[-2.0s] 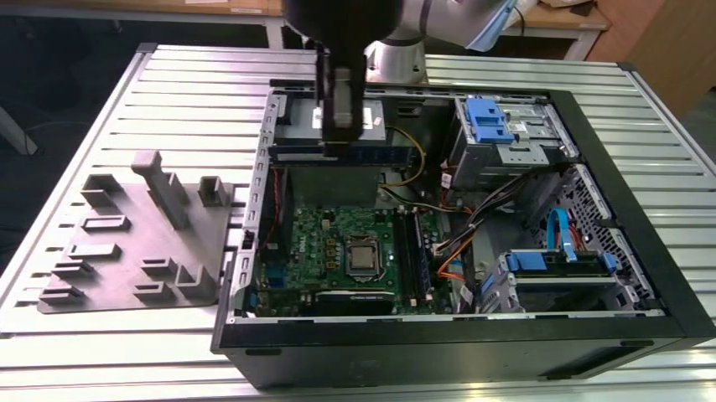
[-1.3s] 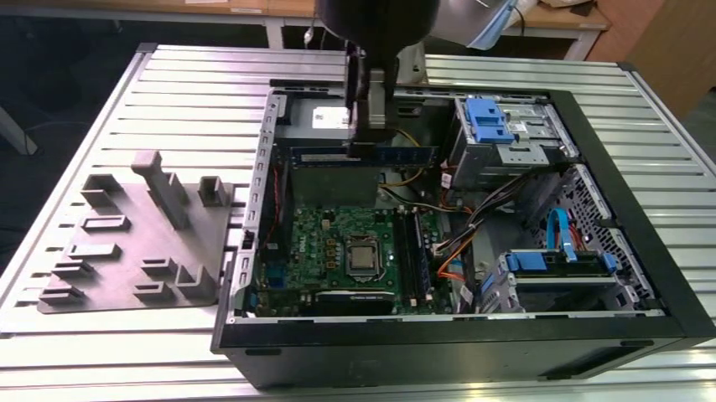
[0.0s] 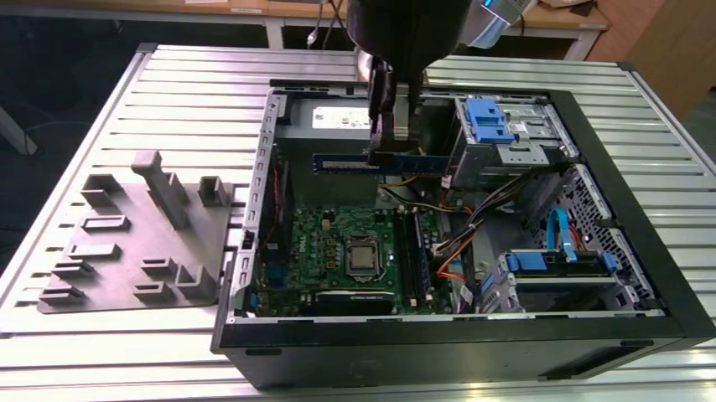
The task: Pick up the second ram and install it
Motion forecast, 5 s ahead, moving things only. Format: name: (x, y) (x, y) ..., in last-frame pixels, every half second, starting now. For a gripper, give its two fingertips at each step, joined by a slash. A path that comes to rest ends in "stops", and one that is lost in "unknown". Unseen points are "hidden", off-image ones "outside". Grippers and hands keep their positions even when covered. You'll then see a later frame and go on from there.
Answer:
blue RAM stick: (383, 165) (383, 165) (383, 167) (383, 171) (383, 174) (381, 173) (381, 176) (380, 179) (380, 183) (380, 186) (380, 190)
gripper: (378, 170)/(378, 170) (378, 170)/(378, 170) (378, 171)/(378, 171) (378, 175)/(378, 175) (378, 179)/(378, 179) (377, 177)/(377, 177) (377, 179)/(377, 179) (377, 184)/(377, 184) (376, 189)/(376, 189) stops

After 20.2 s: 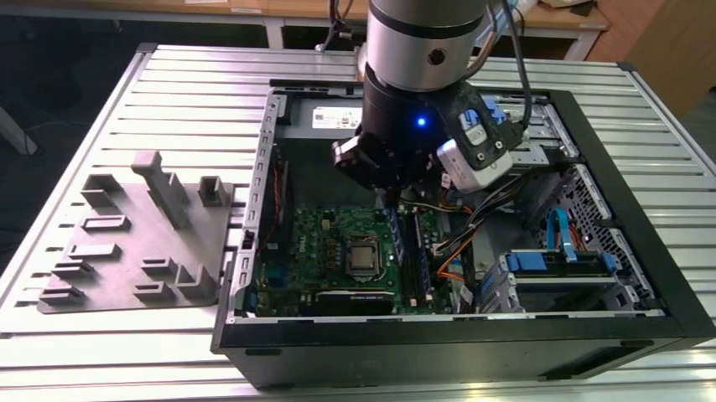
blue RAM stick: (392, 213) (392, 214) (392, 214) (391, 217) (390, 219) (390, 221) (390, 224) (389, 226) (390, 226) (392, 228) (395, 230)
gripper: (391, 208)/(391, 208) (391, 208)/(391, 208) (392, 209)/(392, 209) (392, 210)/(392, 210) (391, 214)/(391, 214) (391, 216)/(391, 216) (390, 218)/(390, 218) (390, 221)/(390, 221) (390, 221)/(390, 221) (393, 221)/(393, 221) (397, 222)/(397, 222)

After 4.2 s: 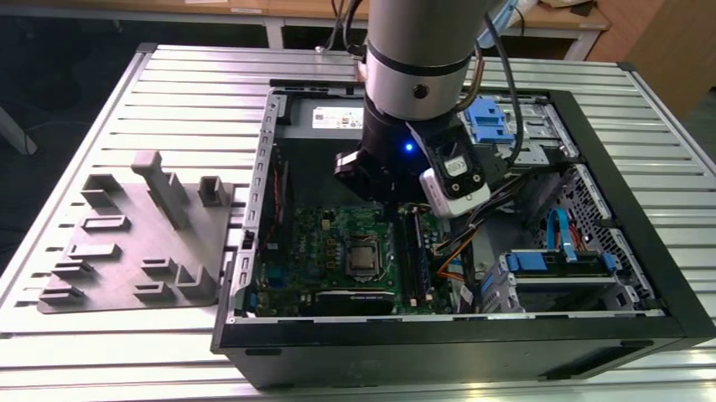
blue RAM stick: (390, 227) (393, 229) (396, 231) (399, 233) (402, 236) (409, 238) (414, 241) (416, 243) (415, 245) stops
gripper: (391, 221)/(391, 221) (396, 222)/(396, 222) (397, 224)/(397, 224) (397, 227)/(397, 227) (400, 230)/(400, 230) (409, 232)/(409, 232) (414, 234)/(414, 234) (414, 233)/(414, 233) (413, 236)/(413, 236) (412, 239)/(412, 239) (411, 242)/(411, 242)

